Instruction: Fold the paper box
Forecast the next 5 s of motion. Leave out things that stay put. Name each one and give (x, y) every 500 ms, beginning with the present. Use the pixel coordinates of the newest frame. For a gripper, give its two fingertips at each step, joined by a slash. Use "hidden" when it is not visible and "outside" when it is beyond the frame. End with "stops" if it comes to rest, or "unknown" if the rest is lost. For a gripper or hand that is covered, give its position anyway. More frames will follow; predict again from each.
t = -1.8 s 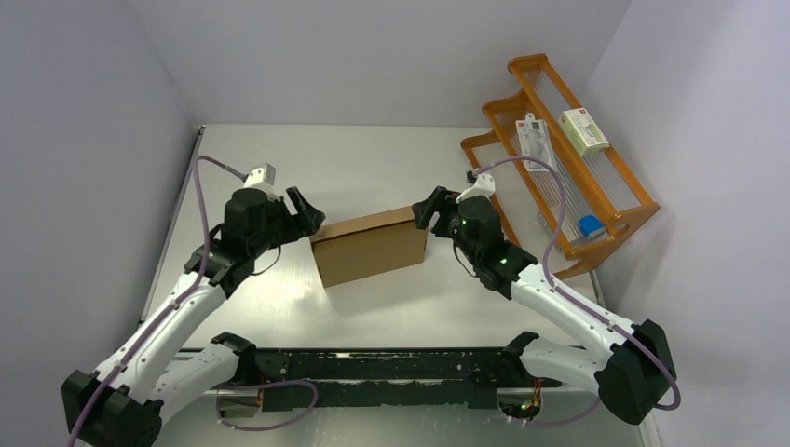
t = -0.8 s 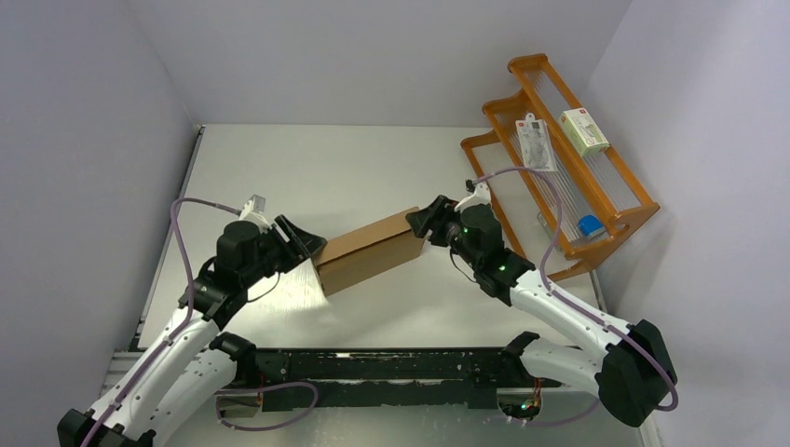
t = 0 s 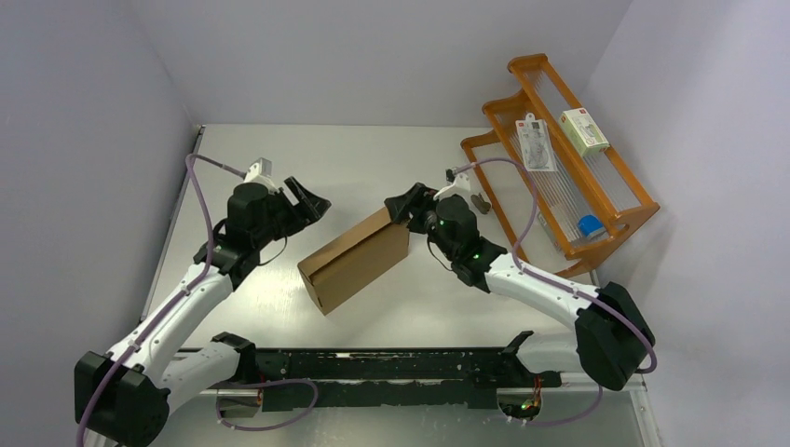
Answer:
brown cardboard box: (354, 259) (354, 259) (355, 259) (355, 260) (365, 258) (366, 258) (368, 258) (373, 257) (377, 254) stops
robot's left gripper: (307, 213)/(328, 202) (313, 222)/(338, 219) (324, 232)/(346, 230) (333, 233)/(352, 231) (334, 231)/(352, 226) (328, 229)/(347, 222) (329, 229)/(348, 222) (333, 230)/(351, 221) (331, 224)/(350, 214) (318, 212)/(338, 202) (341, 240)/(360, 233)
robot's right gripper: (388, 199)/(410, 205) (403, 198)/(426, 214) (402, 211)/(417, 229) (398, 210)/(404, 219) (378, 197)/(381, 201) (367, 189)/(383, 202) (367, 190)/(378, 200) (370, 195)/(375, 200) (366, 188)/(372, 191) (362, 180)/(382, 188) (391, 222)/(414, 223)

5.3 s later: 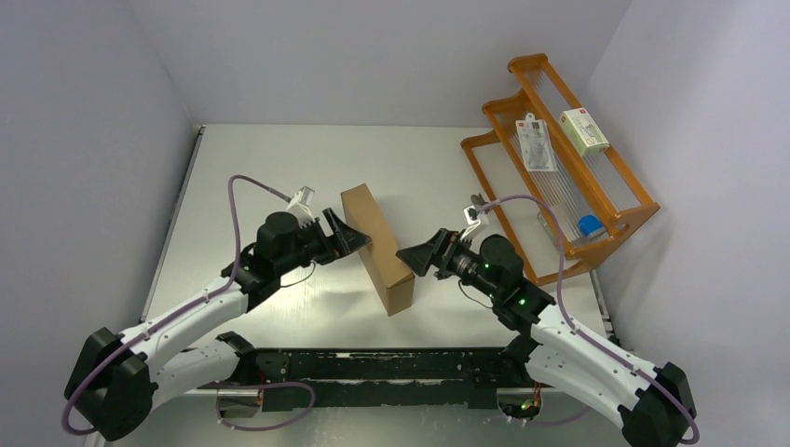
brown cardboard box: (378, 249) (381, 248) (383, 247) (381, 240) (378, 234) (380, 233) (382, 233) (383, 235) stops
robot's left gripper: (350, 245)/(369, 238) (359, 246)/(377, 238) (359, 244)/(378, 236) (360, 228)/(378, 221) (355, 213)/(372, 209) (359, 212)/(375, 209) (363, 211)/(378, 208) (365, 212)/(379, 210) (355, 213)/(371, 211) (327, 206)/(352, 204) (288, 201)/(321, 202)
robot's right gripper: (399, 250)/(419, 250) (402, 266)/(416, 266) (407, 267)/(413, 267) (395, 262)/(401, 263) (392, 219)/(411, 223) (373, 177)/(392, 186) (372, 168)/(382, 176) (384, 174)/(386, 177) (387, 176)/(398, 184) (375, 183)/(403, 190) (355, 205)/(390, 206)

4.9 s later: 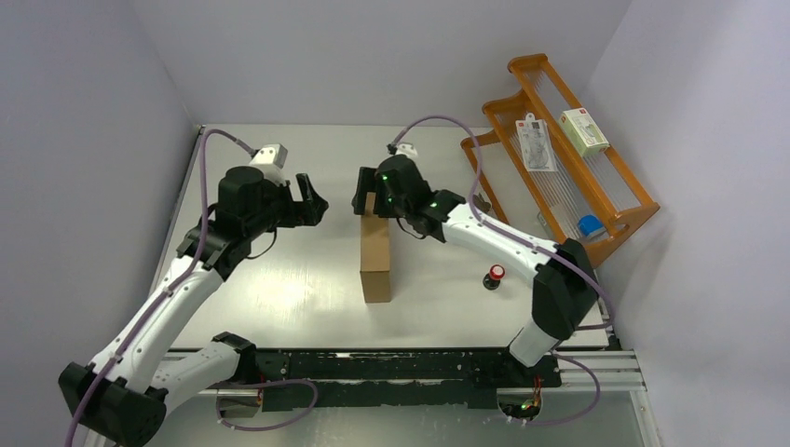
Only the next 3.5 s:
brown cardboard box: (377, 238) (388, 237) (368, 222) (347, 230) (354, 238) stops
robot's left gripper: (294, 202)/(326, 202) (272, 206)/(307, 208) (260, 208)/(296, 208) (247, 212)/(282, 209) (249, 211)/(284, 208) (248, 209)/(283, 208) (210, 209)/(252, 205) (186, 225)/(228, 215)
robot's right gripper: (355, 201)/(390, 203) (371, 209)/(397, 211) (377, 197)/(394, 207) (364, 205)/(373, 217) (379, 221)/(400, 237) (410, 224)/(441, 234) (457, 200)/(495, 208) (485, 206)/(524, 214)

